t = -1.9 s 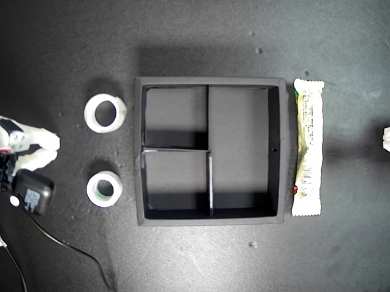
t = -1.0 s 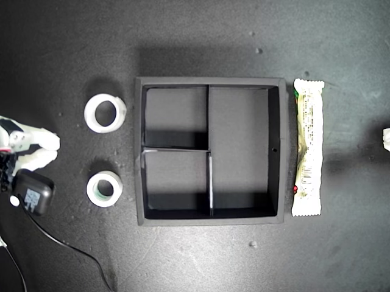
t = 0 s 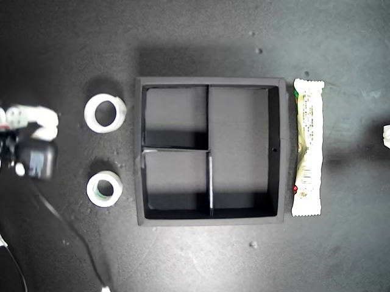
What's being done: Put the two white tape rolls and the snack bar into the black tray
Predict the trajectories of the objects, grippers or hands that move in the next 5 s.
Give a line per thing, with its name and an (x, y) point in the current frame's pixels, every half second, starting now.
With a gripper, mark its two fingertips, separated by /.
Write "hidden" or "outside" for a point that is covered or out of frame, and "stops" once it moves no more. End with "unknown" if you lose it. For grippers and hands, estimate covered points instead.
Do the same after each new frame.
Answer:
translucent white tape roll: (105, 113) (105, 113) (105, 113) (105, 113) (105, 113) (105, 113) (105, 113) (104, 113) (95, 105) (72, 104) (74, 106)
left gripper: (57, 120)/(56, 131) (58, 131)/(57, 142) (58, 142)/(58, 153) (67, 142)/(64, 157) (87, 125)/(78, 150) (108, 107)/(91, 143) (111, 107)/(94, 139) (109, 111)/(99, 133) (102, 104)/(96, 122) (76, 109)/(74, 128) (79, 111)/(77, 130)
right gripper: (384, 133)/(384, 141) (380, 128)/(379, 136) (375, 122)/(374, 130) (370, 128)/(369, 138) (363, 152)/(363, 165) (357, 175)/(357, 192) (350, 182)/(353, 206) (341, 176)/(343, 207) (337, 151)/(335, 193) (351, 135)/(347, 170) (341, 142)/(343, 164)

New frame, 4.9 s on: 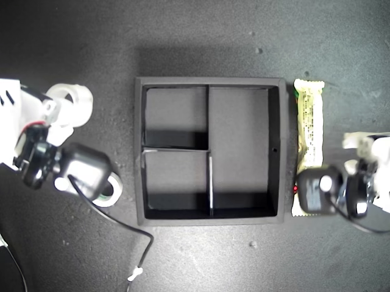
translucent white tape roll: (69, 105) (97, 109) (124, 113) (149, 116) (165, 119) (170, 121) (169, 124) (169, 125) stops
smaller white tape roll: (104, 189) (104, 189) (104, 189) (104, 189) (104, 189) (104, 189) (104, 189) (104, 189) (104, 189) (104, 189) (91, 175)
yellow-green snack bar: (309, 147) (312, 148) (315, 149) (310, 158) (274, 205) (250, 199) (238, 166) (235, 162) (232, 158) stops
left gripper: (73, 111)/(71, 130) (102, 114)/(99, 131) (131, 117)/(127, 133) (159, 120)/(153, 135) (184, 125)/(177, 139) (193, 128)/(183, 148) (183, 135)/(170, 164) (147, 164)/(132, 192) (110, 194)/(94, 220) (110, 190)/(97, 215) (95, 175)/(93, 192)
right gripper: (344, 142)/(346, 165) (329, 142)/(335, 160) (315, 142)/(325, 155) (295, 153)/(309, 160) (255, 207)/(270, 210) (237, 203)/(256, 207) (235, 169)/(258, 176) outside outside outside outside

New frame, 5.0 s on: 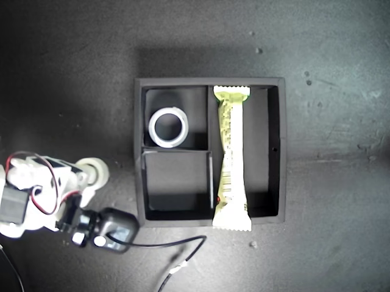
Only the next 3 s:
smaller white tape roll: (91, 175) (128, 200) (149, 194) (171, 189) (186, 185) (189, 183) (189, 183)
left gripper: (95, 175)/(93, 192) (135, 203)/(131, 219) (121, 183)/(111, 205) (107, 164)/(91, 191) (82, 146)/(69, 170) (59, 136)/(56, 148) (61, 133)/(58, 145)

